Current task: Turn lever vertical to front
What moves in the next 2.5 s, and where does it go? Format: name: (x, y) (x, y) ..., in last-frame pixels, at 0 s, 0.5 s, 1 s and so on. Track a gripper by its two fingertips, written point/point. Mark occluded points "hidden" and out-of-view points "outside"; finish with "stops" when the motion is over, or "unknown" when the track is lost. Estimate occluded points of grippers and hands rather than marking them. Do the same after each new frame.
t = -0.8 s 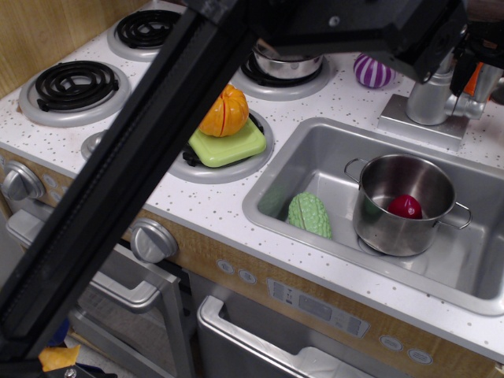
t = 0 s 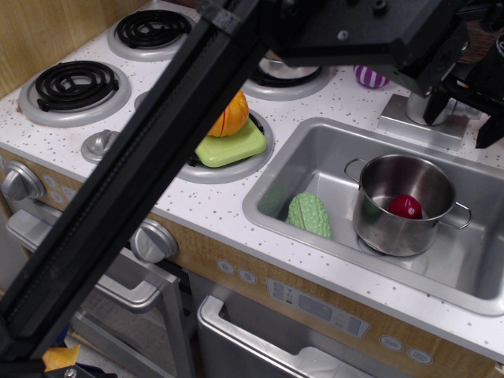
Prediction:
silver faucet lever: (482, 88) (482, 88) (482, 88) (482, 88) (478, 99) (472, 115)
black robot gripper: (428, 124)/(478, 147) (438, 102)/(487, 123) (443, 88)/(492, 106) (457, 87)/(499, 97) (459, 103)/(491, 113) (455, 125)/(483, 134)

